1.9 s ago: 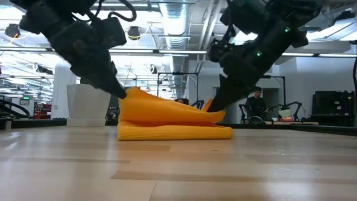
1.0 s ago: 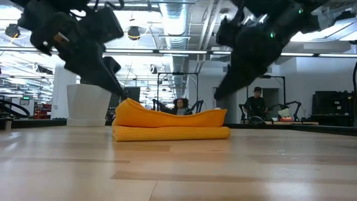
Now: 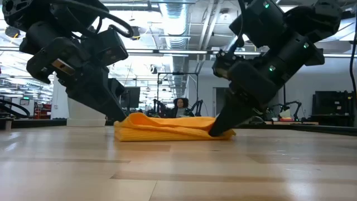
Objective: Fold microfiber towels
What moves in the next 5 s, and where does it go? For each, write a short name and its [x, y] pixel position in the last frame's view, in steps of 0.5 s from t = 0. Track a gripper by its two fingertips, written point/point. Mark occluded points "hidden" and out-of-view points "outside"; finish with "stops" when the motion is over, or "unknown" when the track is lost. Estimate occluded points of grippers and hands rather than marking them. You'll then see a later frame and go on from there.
orange microfiber towel: [173, 128] [173, 127] [175, 129] [175, 128] [176, 129] [179, 129] [180, 129] [181, 129] [183, 130] stops
robot's left gripper: [124, 118]/[124, 118] [142, 81]/[142, 81] [142, 106]/[142, 106] [151, 63]/[151, 63] [145, 120]/[145, 120] [138, 129]/[138, 129] [146, 72]/[146, 72] [149, 127]/[149, 127] [146, 134]/[146, 134] [151, 130]/[151, 130] [151, 130]/[151, 130]
robot's right gripper: [210, 133]/[211, 134] [198, 86]/[198, 87] [198, 131]/[199, 131] [199, 129]/[199, 129] [191, 116]/[192, 116] [214, 136]/[215, 136] [213, 82]/[214, 83] [217, 131]/[218, 131] [221, 100]/[222, 101] [227, 113]/[240, 120] [214, 138]/[229, 143]

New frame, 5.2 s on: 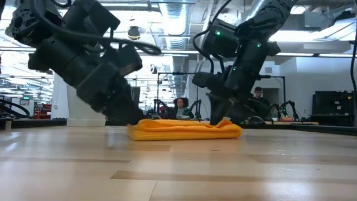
orange microfiber towel: [184, 130] [194, 118] [233, 57] hidden hidden hidden hidden hidden hidden hidden hidden
robot's left gripper: [151, 128]/[151, 128] [146, 60]/[146, 60] [122, 36]/[122, 36] [119, 45]/[119, 45] [119, 44]/[119, 44] [119, 45]/[119, 45] [119, 45]/[119, 45] [119, 44]/[119, 44] [119, 44]/[119, 44] [117, 47]/[117, 47] [116, 49]/[116, 49]
robot's right gripper: [217, 140]/[230, 144] [224, 122]/[225, 123] [238, 19]/[239, 21] outside outside outside outside outside outside outside outside

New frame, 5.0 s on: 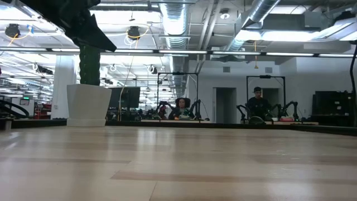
robot's left gripper: [116, 49]/[116, 49] [116, 49]/[116, 49] [117, 48]/[117, 48] [117, 48]/[117, 48] [130, 16]/[130, 16] [137, 23]/[137, 23] [144, 52]/[144, 52] [144, 39]/[144, 39] [116, 52]/[116, 52] [91, 4]/[91, 4] [115, 41]/[115, 41]
robot's right gripper: outside outside outside outside outside [291, 19]/[292, 19] [294, 27]/[294, 27] [284, 28]/[284, 28] [274, 64]/[274, 64] [273, 66]/[273, 67] [273, 67]/[273, 69]

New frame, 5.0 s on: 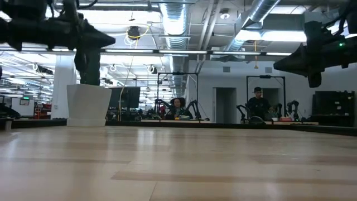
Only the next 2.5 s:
robot's left gripper: [115, 41]/[115, 41] [95, 30]/[95, 30] [98, 52]/[98, 52] stops

